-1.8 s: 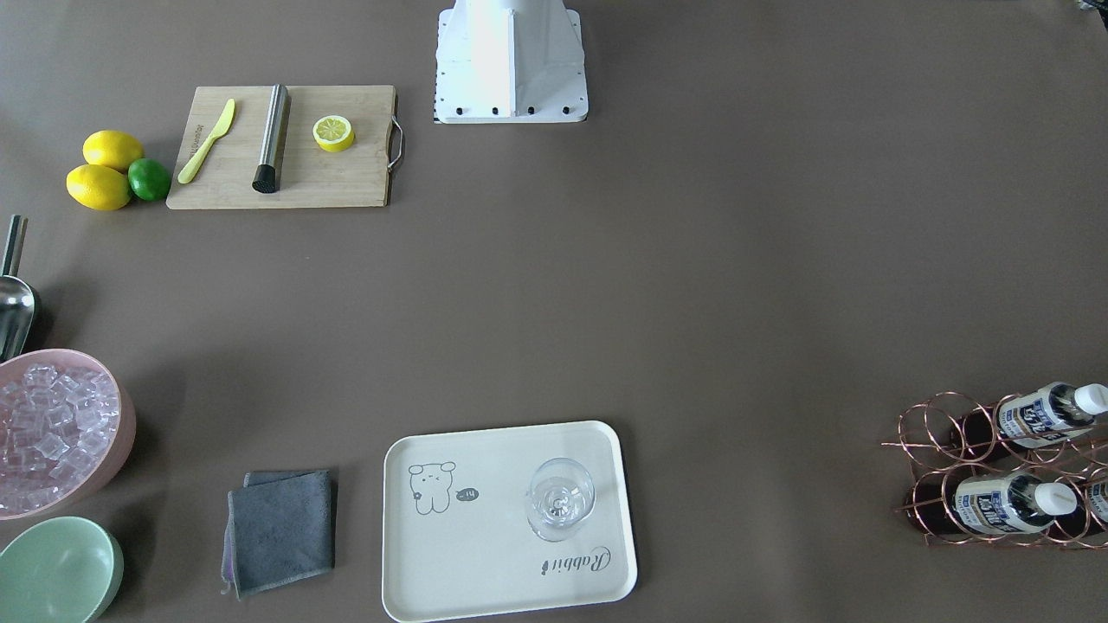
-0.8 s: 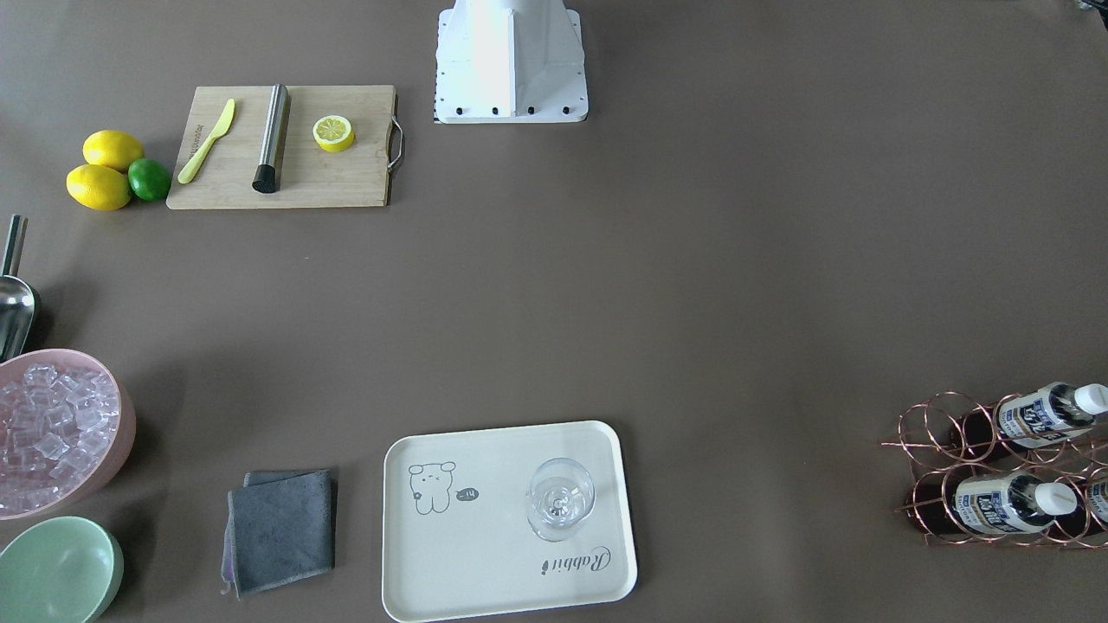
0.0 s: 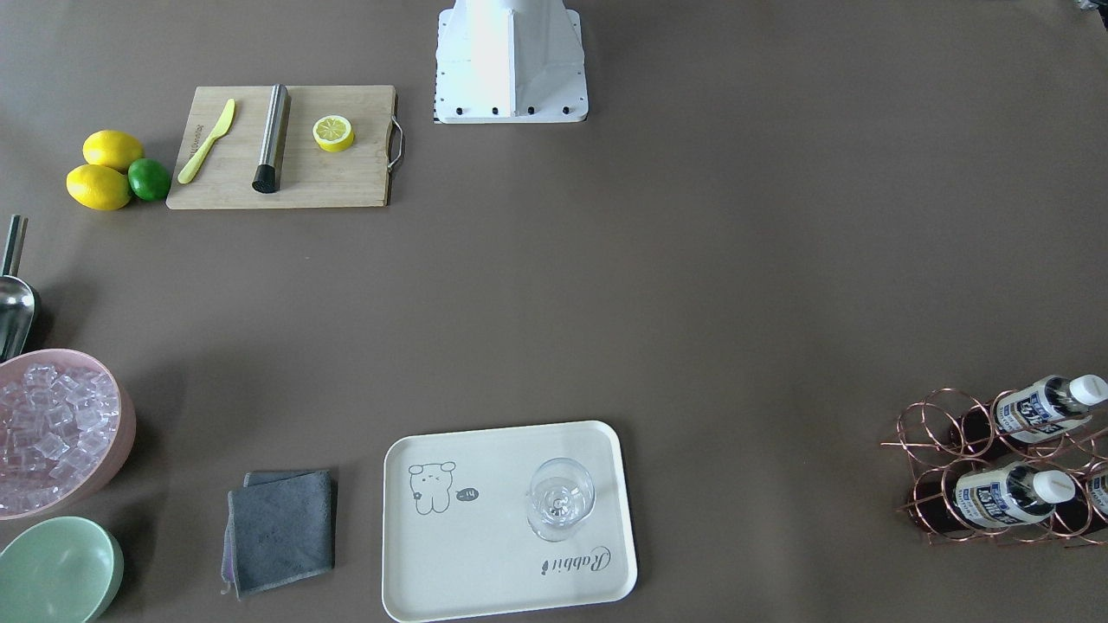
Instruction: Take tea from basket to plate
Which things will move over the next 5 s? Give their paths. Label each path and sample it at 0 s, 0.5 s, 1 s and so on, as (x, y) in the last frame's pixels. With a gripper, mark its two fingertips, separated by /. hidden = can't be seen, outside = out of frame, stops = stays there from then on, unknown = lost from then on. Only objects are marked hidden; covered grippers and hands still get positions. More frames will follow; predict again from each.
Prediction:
copper wire basket: (1020, 467) (1017, 403) (1018, 359) (920, 286) (803, 207) (688, 138) (602, 132) (584, 157) (567, 182) (561, 212) (557, 224)
tea bottle with white cap: (990, 497) (992, 442) (999, 394) (887, 319) (751, 238) (622, 167) (543, 160) (526, 188) (509, 215) (501, 244) (495, 250)
tea bottle with white cap: (1028, 415) (1024, 352) (1038, 302) (937, 238) (812, 170) (692, 110) (605, 105) (585, 129) (567, 155) (559, 183) (554, 194)
tea bottle with white cap: (1105, 497) (1101, 428) (1105, 396) (1002, 326) (876, 248) (754, 178) (668, 167) (650, 187) (634, 208) (627, 238) (621, 246)
robot's left gripper: outside outside outside outside (906, 92)/(900, 76) (742, 43)/(739, 27) (647, 36)/(644, 20) (604, 62)/(600, 46) (588, 100)/(585, 85) (581, 119)/(578, 104) (561, 147)/(558, 133)
robot's right gripper: outside outside outside outside outside outside outside (105, 232)/(34, 290) (205, 220)/(141, 282) (298, 226)/(239, 285) (372, 230)/(317, 285)

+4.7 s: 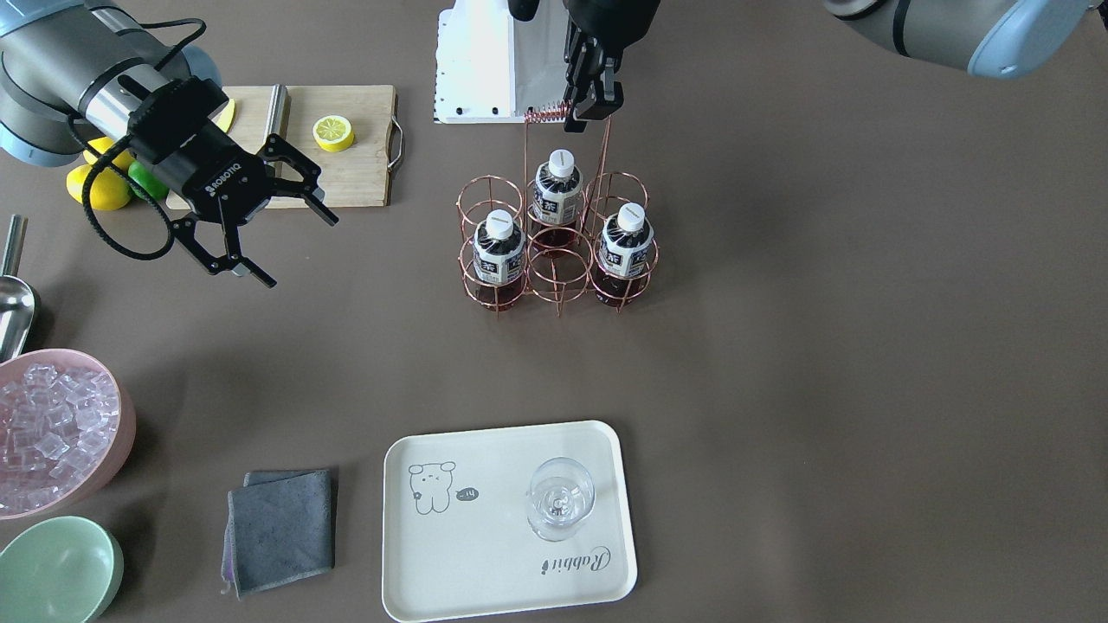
tea bottle with white cap: (497, 258) (494, 242) (491, 241) (489, 242) (487, 242) (487, 242) (487, 242) (487, 241) (488, 237) (489, 232) (486, 223)
robot's right gripper: (333, 226)/(276, 284) (390, 231)/(336, 286) (420, 226)/(365, 279) (455, 217)/(400, 266) (473, 192)/(416, 242) (491, 178)/(437, 226) (501, 171)/(449, 217) (509, 177)/(458, 221) (517, 198)/(475, 233) (512, 212)/(493, 227) (515, 177)/(494, 193)

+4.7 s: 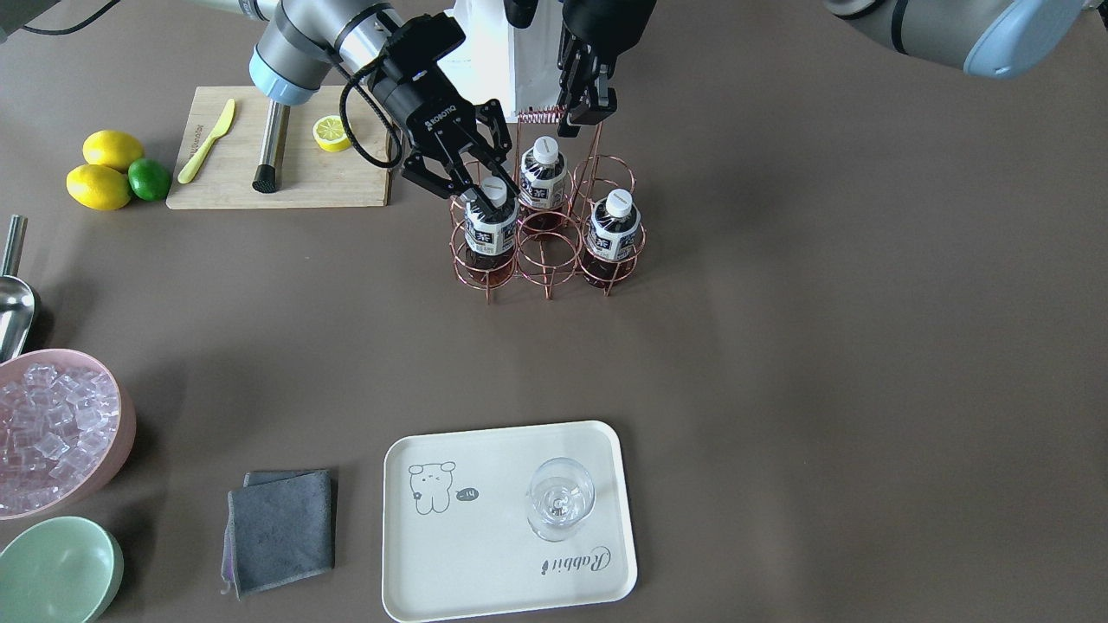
copper wire basket: (549, 215) (549, 215) (548, 215) (545, 220) (555, 227) (617, 247) (679, 267) (756, 293) (849, 325) (942, 357) (999, 390)
tea bottle with white cap: (490, 230) (482, 216) (467, 212) (397, 282) (347, 351) (374, 414) (402, 478) (419, 510) (425, 509) (431, 508) (435, 507)
tea bottle with white cap: (542, 183) (542, 183) (542, 184) (541, 188) (553, 196) (614, 214) (675, 233) (754, 258) (849, 288) (944, 319) (1007, 352)
tea bottle with white cap: (611, 237) (611, 237) (611, 238) (609, 246) (622, 257) (692, 276) (763, 295) (844, 322) (936, 358) (1029, 393) (1084, 427)
robot's left gripper: (565, 142)/(562, 127) (565, 142)/(562, 127) (564, 142)/(561, 127) (563, 139)/(560, 124) (577, 140)/(573, 125) (610, 144)/(604, 128) (712, 162)/(704, 145) (880, 191)/(869, 172) (1074, 237)/(1058, 217) outside outside
robot's right gripper: (516, 196)/(496, 212) (511, 169)/(490, 186) (498, 169)/(472, 188) (412, 226)/(378, 247) (343, 357)/(306, 378) (355, 491)/(319, 512) (410, 509)/(376, 526) (425, 520)/(393, 536) (428, 520)/(396, 535) (443, 510)/(388, 536) (463, 488)/(377, 529)

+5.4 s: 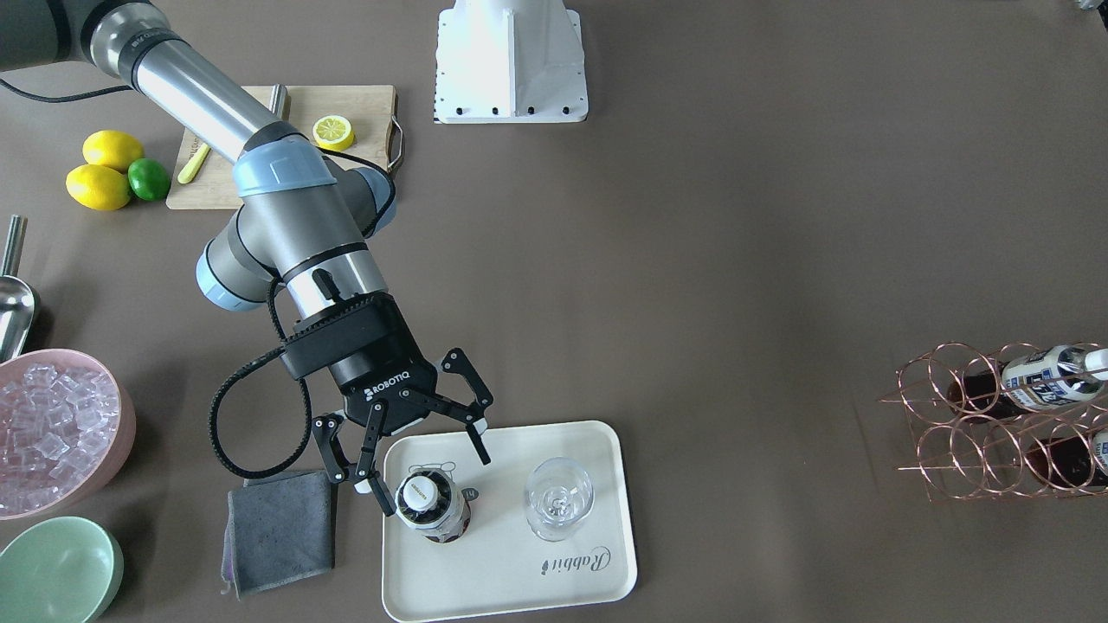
copper wire basket: (1018, 421) (1024, 433) (1027, 442) stops
tea bottle with white cap: (1035, 382) (1044, 395) (1047, 402) (1040, 400) stops
tea bottle with white cap: (1101, 455) (1104, 469) stops
robot's right gripper: (484, 465)/(397, 511) (436, 469)/(336, 524) (279, 507)/(183, 538) (79, 453)/outside outside outside outside outside outside stops

